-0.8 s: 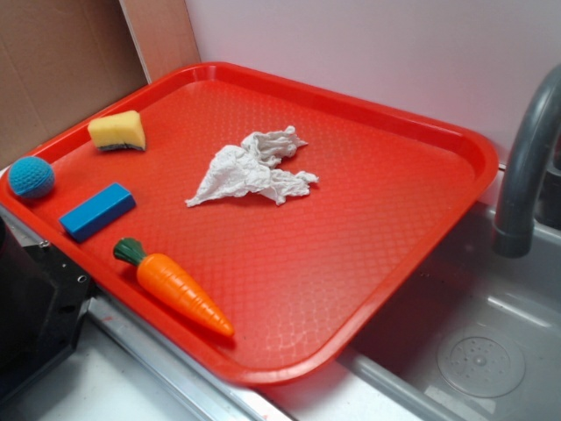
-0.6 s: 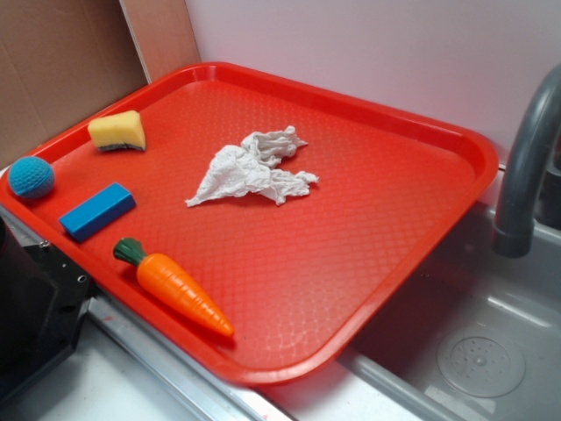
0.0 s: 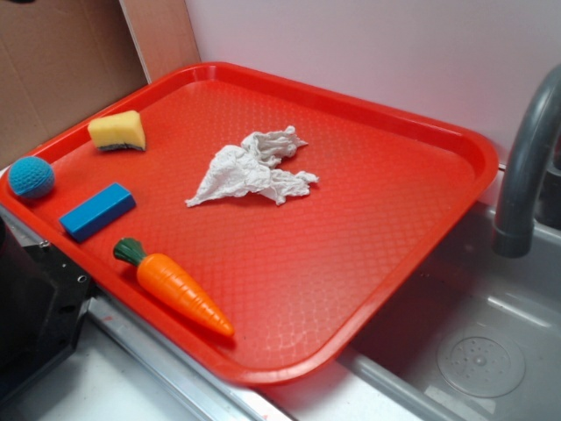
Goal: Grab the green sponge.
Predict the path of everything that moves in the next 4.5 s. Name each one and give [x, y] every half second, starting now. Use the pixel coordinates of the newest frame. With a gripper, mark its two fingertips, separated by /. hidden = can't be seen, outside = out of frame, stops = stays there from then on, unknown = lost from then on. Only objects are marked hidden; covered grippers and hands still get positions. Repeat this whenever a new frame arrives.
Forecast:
yellow sponge with green pad: [117, 132] [117, 132] [117, 132] [117, 132] [117, 132] [117, 132] [117, 131] [100, 99] [67, 25] [61, 2]
robot's right gripper: outside outside/[37, 0] [71, 3]/[71, 44] [77, 15]/[70, 56] [96, 30]/[88, 70] [138, 84]/[124, 122] [147, 124]/[134, 156] [130, 108]/[126, 131] [90, 24]/[100, 42] outside

